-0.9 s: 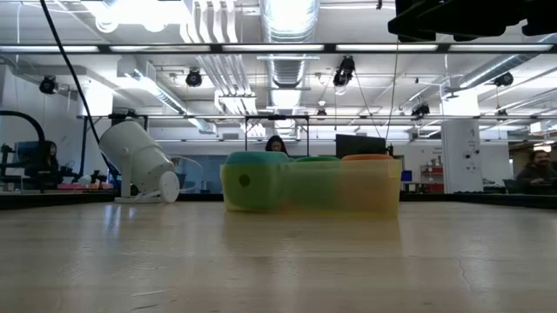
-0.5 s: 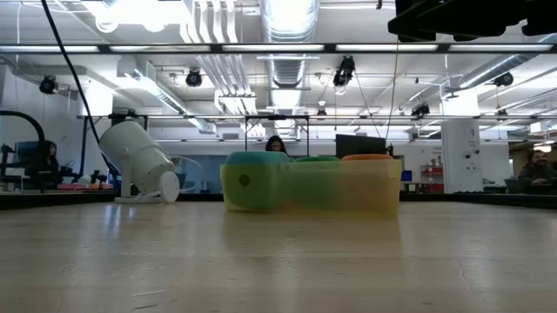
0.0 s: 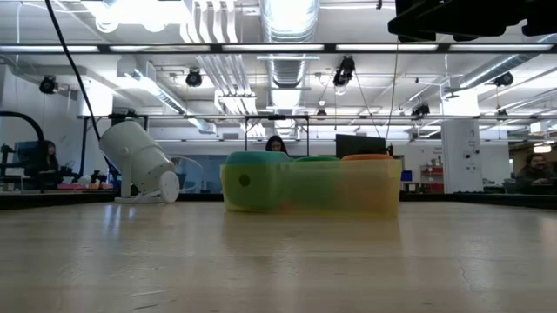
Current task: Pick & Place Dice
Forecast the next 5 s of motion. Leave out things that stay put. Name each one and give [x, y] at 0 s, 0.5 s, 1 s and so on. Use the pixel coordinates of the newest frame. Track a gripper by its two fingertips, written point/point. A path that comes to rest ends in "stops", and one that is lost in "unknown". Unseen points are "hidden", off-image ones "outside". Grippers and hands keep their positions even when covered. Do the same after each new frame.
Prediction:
robot's left gripper: outside [133, 123]/[131, 120] [275, 106]/[276, 104] [303, 121]/[305, 120] [301, 125]/[308, 119] [305, 129]/[314, 122] [309, 134]/[317, 128] [295, 102]/[298, 100] [249, 64]/[249, 63] [191, 54]/[191, 54] [154, 48]/[154, 48]
robot's right gripper: [416, 25]/[392, 29] [416, 29]/[392, 30] [417, 31]/[392, 31] [401, 78]/[381, 70] [371, 92]/[356, 82] [329, 126]/[321, 112] [326, 131]/[319, 118] [366, 77]/[356, 72] [400, 29]/[399, 29] [430, 7]/[430, 7] [453, 2]/[453, 2]

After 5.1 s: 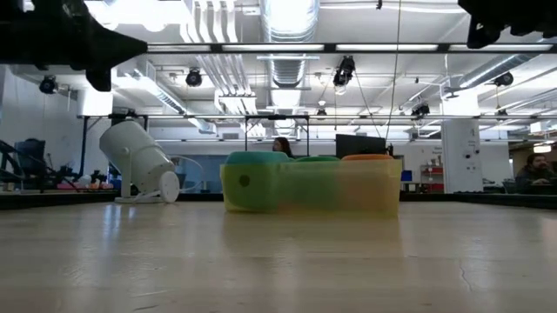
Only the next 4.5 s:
robot's left gripper: [148, 46]/[148, 45] [137, 41]/[137, 41] [142, 70]/[141, 69] stops
robot's right gripper: [458, 3]/[458, 3] [467, 6]/[467, 6] [457, 45]/[457, 45] [455, 66]/[455, 66] stops

